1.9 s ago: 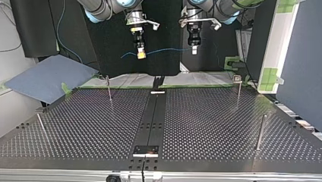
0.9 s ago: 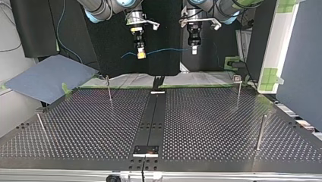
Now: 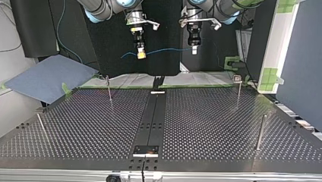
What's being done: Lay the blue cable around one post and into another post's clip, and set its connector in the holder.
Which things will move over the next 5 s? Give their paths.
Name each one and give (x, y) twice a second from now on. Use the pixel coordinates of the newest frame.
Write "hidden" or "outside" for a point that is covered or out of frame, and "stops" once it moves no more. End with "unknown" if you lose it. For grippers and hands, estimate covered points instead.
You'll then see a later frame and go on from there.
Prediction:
blue cable: (176, 50) (176, 50) (176, 50) (176, 50) (176, 50) (178, 48) (181, 41) (180, 42) (179, 49) (178, 57) (182, 62)
robot's left gripper: (194, 53) (194, 53) (194, 53) (194, 53) (194, 53) (199, 51) (203, 44) (202, 47) (202, 57) (205, 63) (214, 66)
robot's right gripper: (141, 55) (141, 55) (141, 55) (142, 55) (141, 55) (144, 54) (148, 45) (146, 41) (144, 47) (141, 61) (142, 70)

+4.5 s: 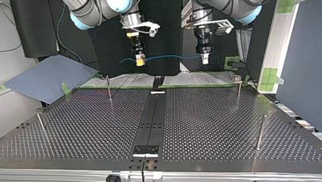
blue cable: (178, 57) (182, 62) (190, 65) (202, 70) (212, 78) (220, 86) (225, 94) (231, 102) (234, 109) (234, 110) (232, 120)
robot's left gripper: (205, 63) (214, 66) (233, 72) (250, 86) (275, 98) (278, 109) (297, 127) (307, 136) (304, 137) (296, 138) (293, 141)
robot's right gripper: (141, 61) (142, 70) (140, 74) (148, 70) (153, 73) (158, 79) (165, 88) (173, 95) (176, 104) (181, 107) (179, 118)

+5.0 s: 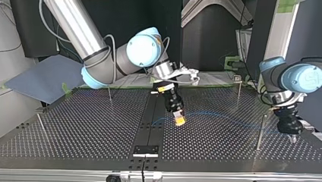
blue cable: (232, 120) (229, 126) (226, 132) (224, 135) (221, 132) (218, 129) (214, 129) (209, 128) (202, 130) (199, 126) (200, 118)
robot's left gripper: (293, 141) (287, 139) (279, 136) (274, 133) stops
robot's right gripper: (179, 118) (180, 125) (181, 139) (179, 145) (174, 133) (165, 127) (157, 121) (142, 116) (123, 115) (112, 104) (118, 86)

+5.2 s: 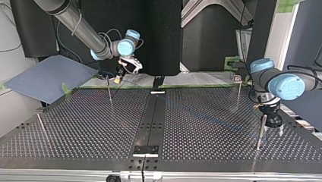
blue cable: (200, 115) (202, 102) (198, 103) (193, 104) (190, 105) (186, 105) (185, 103) (187, 99) (186, 101) (186, 102) (188, 102)
robot's right gripper: (119, 79) (120, 64) (110, 65) (97, 66) (83, 63) (66, 56) (66, 47) (77, 51) (76, 54) (79, 63) (87, 64)

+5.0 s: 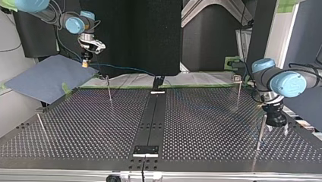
robot's left gripper: (278, 132) (279, 131) (277, 130) (282, 120) (282, 115) (318, 127) outside (303, 124) (284, 107) (281, 104) (277, 93)
robot's right gripper: (87, 64) (87, 66) (89, 69) (94, 68) (96, 68) stops

